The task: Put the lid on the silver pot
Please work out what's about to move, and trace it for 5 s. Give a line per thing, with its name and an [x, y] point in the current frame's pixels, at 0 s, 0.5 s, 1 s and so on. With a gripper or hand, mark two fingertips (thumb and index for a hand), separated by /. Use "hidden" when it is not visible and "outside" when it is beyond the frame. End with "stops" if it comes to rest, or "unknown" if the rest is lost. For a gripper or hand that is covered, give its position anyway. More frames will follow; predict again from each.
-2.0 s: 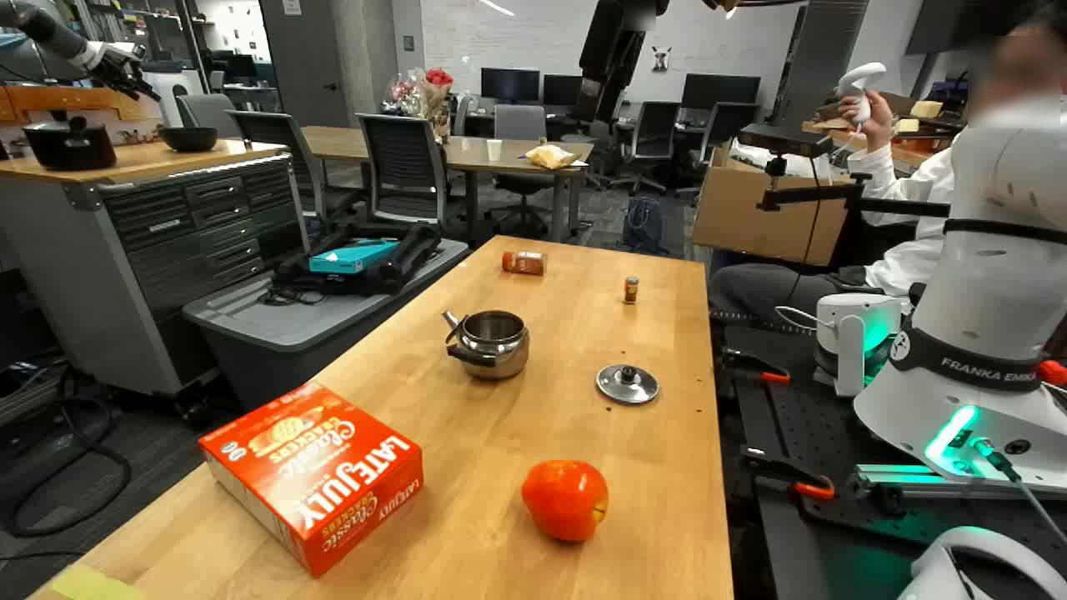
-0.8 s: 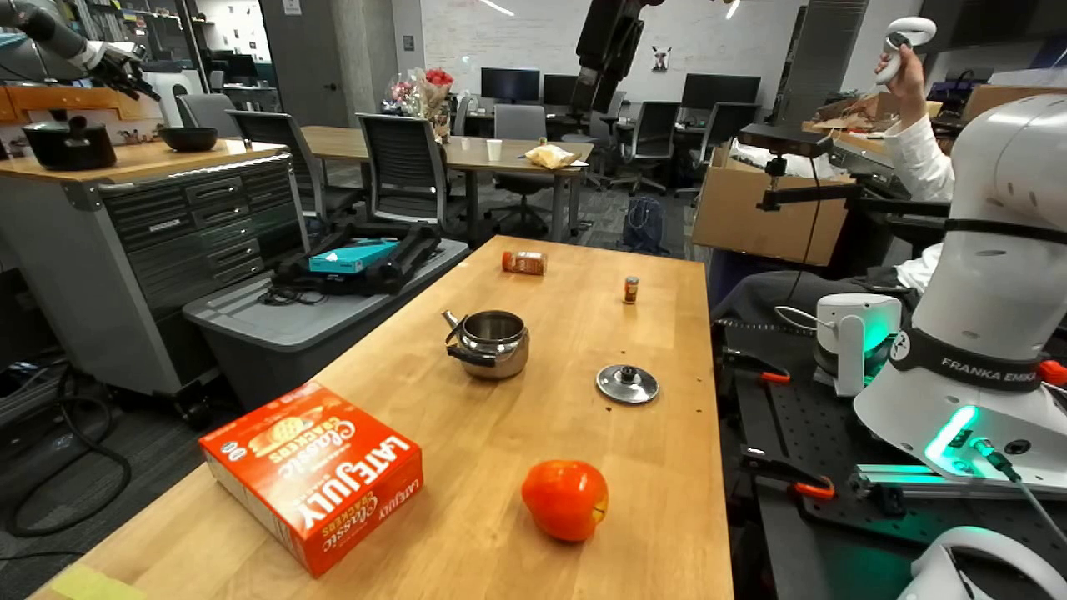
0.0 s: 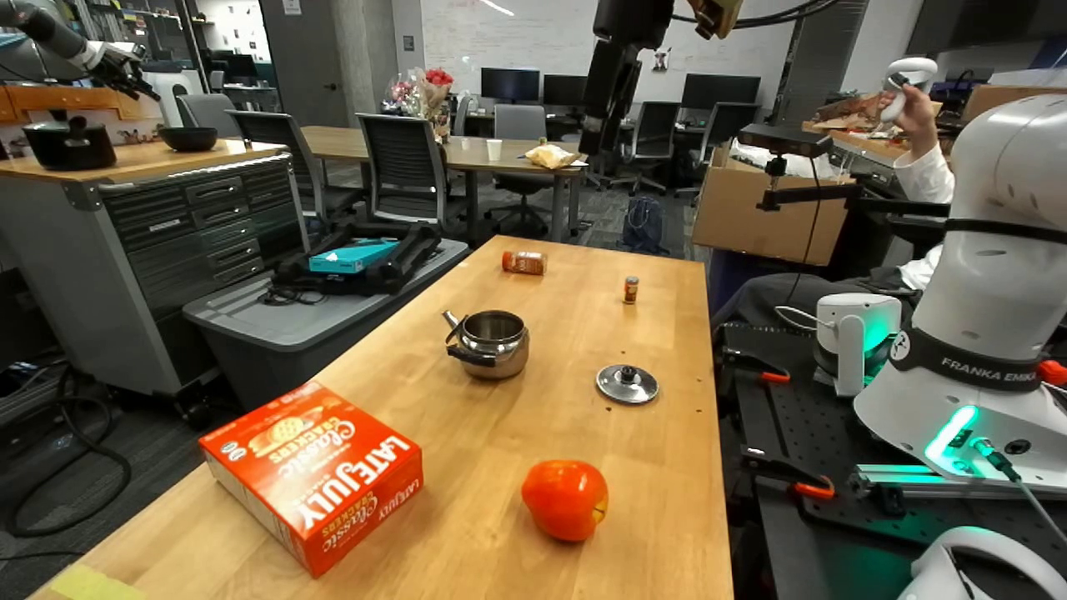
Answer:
silver lid with black knob: [627, 383] [627, 383] [627, 383] [627, 383] [627, 383] [627, 383] [627, 383] [627, 383] [627, 382] [624, 376] [617, 364]
human hand: [905, 87]/[882, 98] [905, 112]/[882, 118] [911, 132]/[888, 138] [922, 147]/[899, 153] outside outside outside outside outside outside outside
gripper: [603, 147]/[589, 153] [600, 195]/[589, 209] [597, 243]/[592, 262] [604, 274]/[601, 296] [612, 292]/[608, 316] [620, 300]/[618, 324] [621, 329]/[627, 358] [623, 345]/[637, 376] [628, 361]/[636, 376] stops

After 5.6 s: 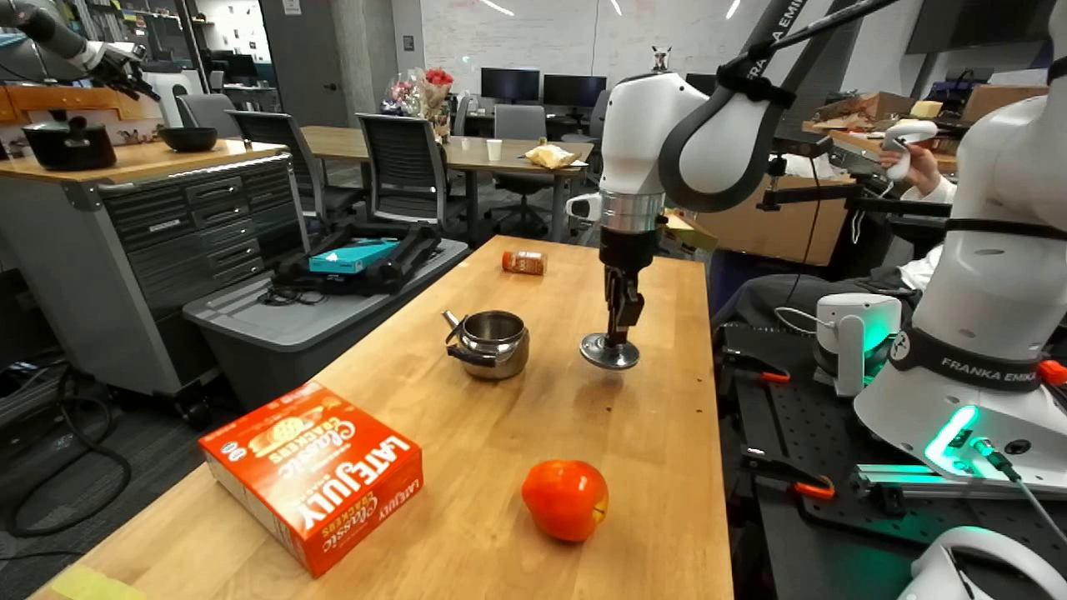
silver lid with black knob: [609, 350] [575, 316] [535, 283] [507, 277] [493, 285] [500, 291] [500, 305] [499, 313] [496, 313] stops
human hand: [909, 145]/[880, 155] [873, 140]/[847, 151] [837, 140]/[816, 150] [825, 154]/[808, 162] [826, 165]/[811, 174] [829, 176]/[815, 186] [830, 192]/[817, 200] [830, 199]/[818, 208] stops
gripper: [614, 333]/[618, 342] [589, 298]/[593, 306] [543, 264]/[544, 271] [516, 258]/[515, 265] [500, 269]/[497, 276] [507, 274]/[503, 281] [508, 289]/[505, 296] [506, 297]/[502, 305] [508, 304]/[504, 311] [496, 295]/[492, 302] [495, 295]/[492, 302]

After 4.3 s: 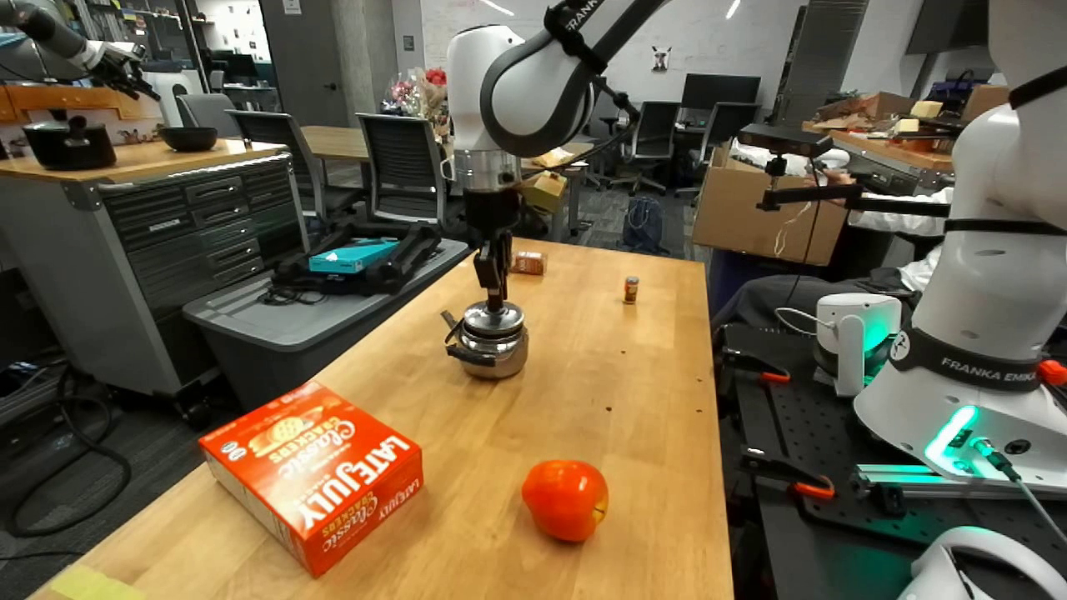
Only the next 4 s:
human hand: [829, 198]/[817, 207] [828, 200]/[816, 208] [833, 205]/[819, 214] [842, 195]/[825, 204] [873, 138]/[849, 149] [909, 102]/[882, 113] [931, 86]/[905, 97] stops
gripper: [501, 299]/[497, 306] [494, 293]/[490, 300] [499, 306]/[496, 313] [499, 309]/[497, 316] [501, 294]/[494, 313] [522, 233]/[513, 251] [579, 203]/[569, 210] [623, 190]/[620, 199] [631, 187]/[631, 196]

